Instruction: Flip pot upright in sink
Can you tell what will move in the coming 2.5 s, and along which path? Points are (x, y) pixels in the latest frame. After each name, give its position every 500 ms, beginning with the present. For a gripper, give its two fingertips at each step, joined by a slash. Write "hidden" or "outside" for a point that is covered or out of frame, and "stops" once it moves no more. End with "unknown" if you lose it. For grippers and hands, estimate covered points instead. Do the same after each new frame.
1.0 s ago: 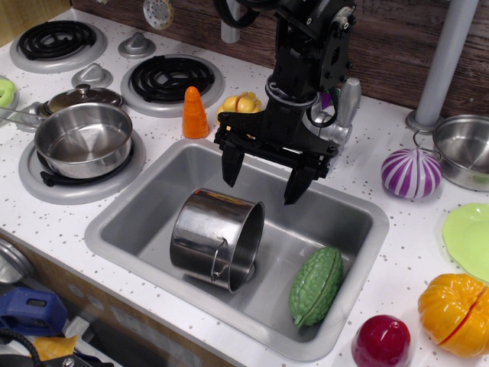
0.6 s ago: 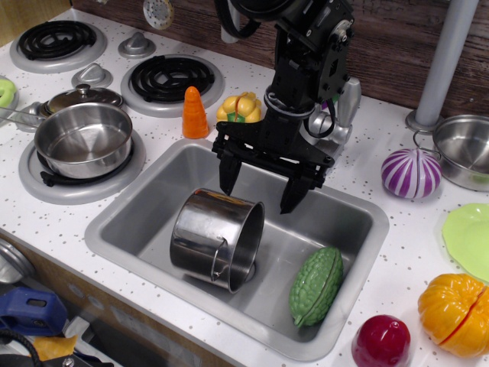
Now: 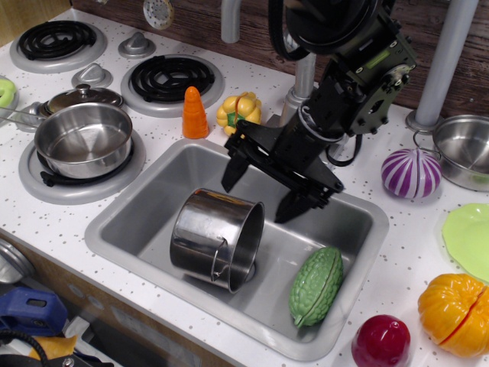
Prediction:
steel pot with two handles: (218, 239) (216, 240) (214, 240) (209, 238) (209, 242) (200, 243)
black robot gripper: (227, 191)/(278, 222) (205, 200)/(251, 234) (187, 203)/(229, 240) (180, 204)/(210, 229) (161, 222)/(176, 232) (151, 225)/(170, 233)

